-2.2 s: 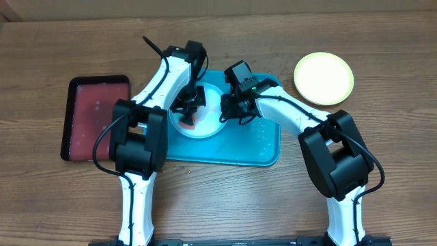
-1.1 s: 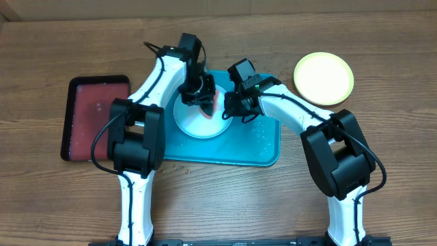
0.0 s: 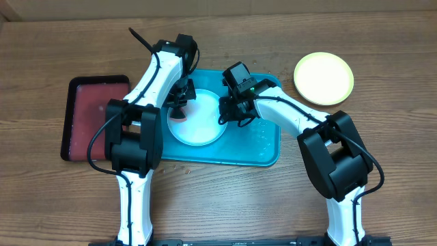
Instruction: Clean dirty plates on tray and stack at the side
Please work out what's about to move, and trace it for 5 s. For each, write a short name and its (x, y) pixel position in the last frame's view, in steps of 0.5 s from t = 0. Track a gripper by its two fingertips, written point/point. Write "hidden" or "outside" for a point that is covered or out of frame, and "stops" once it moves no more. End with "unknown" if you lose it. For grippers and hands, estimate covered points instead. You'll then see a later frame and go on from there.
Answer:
light blue plate: (197, 118) (197, 119) (198, 119) (198, 119) (198, 119) (199, 115) (174, 93) (159, 77) (184, 69) (221, 62) (255, 65)
red and green sponge: (179, 109) (201, 109) (169, 106) (137, 104) (110, 104) (105, 116) (102, 121) stops
robot's left gripper: (176, 106)/(177, 106) (202, 106)/(202, 106) (191, 123)/(191, 123) (154, 96)/(154, 96) (101, 106)/(101, 106) (90, 128)/(114, 109) (67, 100)/(93, 77) (40, 124)/(60, 94) stops
robot's right gripper: (228, 115)/(228, 115) (228, 115)/(228, 115) (228, 115)/(228, 115) (228, 116)/(228, 116) (228, 115)/(228, 115) (229, 114)/(229, 114) (212, 75)/(212, 75) (179, 69)/(179, 69) (221, 57)/(221, 57) (234, 42)/(234, 42) (259, 71)/(259, 71)

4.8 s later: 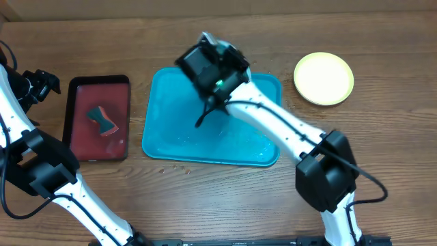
light blue plate: (227, 66) (297, 65) (337, 67) (332, 71) (327, 75) (324, 78) stops
robot's right gripper: (244, 58)/(244, 58) (323, 73)/(323, 73) (358, 87)/(358, 87) (340, 86)/(360, 98) (334, 91)/(365, 105) (325, 117)/(358, 131) (328, 116)/(362, 128) (326, 134)/(361, 132) (307, 140)/(342, 126) (312, 139)/(347, 132) (314, 140)/(348, 135)

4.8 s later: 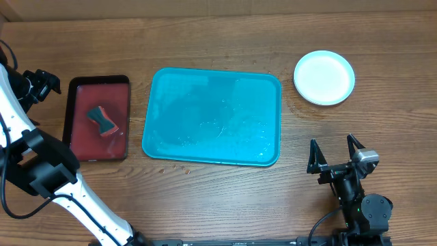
robot's left gripper: (40, 123)/(59, 94) (40, 123)/(59, 94) (40, 123)/(59, 94) (40, 117)/(61, 87) (61, 107)/(96, 87) (102, 140)/(141, 135) (111, 126)/(150, 128) (117, 130)/(156, 135) (124, 128)/(163, 136) (123, 134)/(162, 141) (121, 144)/(158, 144)

